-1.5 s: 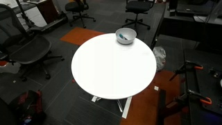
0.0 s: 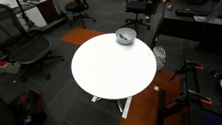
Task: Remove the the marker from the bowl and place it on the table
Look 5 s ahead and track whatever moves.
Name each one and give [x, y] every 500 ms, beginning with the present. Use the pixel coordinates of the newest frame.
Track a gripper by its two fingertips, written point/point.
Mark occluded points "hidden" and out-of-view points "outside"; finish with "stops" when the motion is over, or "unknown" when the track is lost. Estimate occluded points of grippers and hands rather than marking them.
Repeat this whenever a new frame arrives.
teal-capped marker: [124, 38] [124, 38] [124, 38] [124, 38] [124, 38] [124, 38] [124, 38] [124, 37] [124, 33] [123, 27] [122, 28]
gripper: [153, 14]/[148, 22] [142, 17]/[135, 23] [136, 22]/[129, 28] [131, 27]/[124, 31] [129, 29]/[123, 34] [129, 33]/[122, 37] [127, 36]/[123, 39] [125, 38]/[124, 38] [124, 32]/[123, 33] [123, 25]/[121, 26] [121, 28]/[120, 29]

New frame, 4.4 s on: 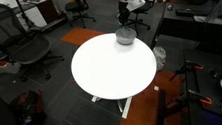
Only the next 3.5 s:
teal-capped marker: [123, 26] [122, 27] [124, 34] [127, 42] [126, 48] [121, 57] [117, 65] [113, 73]
gripper: [123, 26]/[121, 26] [121, 27]/[120, 28] [123, 34]/[122, 35] [126, 42]/[125, 43] [126, 47]/[125, 48] [127, 45]/[123, 50] [125, 36]/[120, 43] [123, 27]/[117, 35]

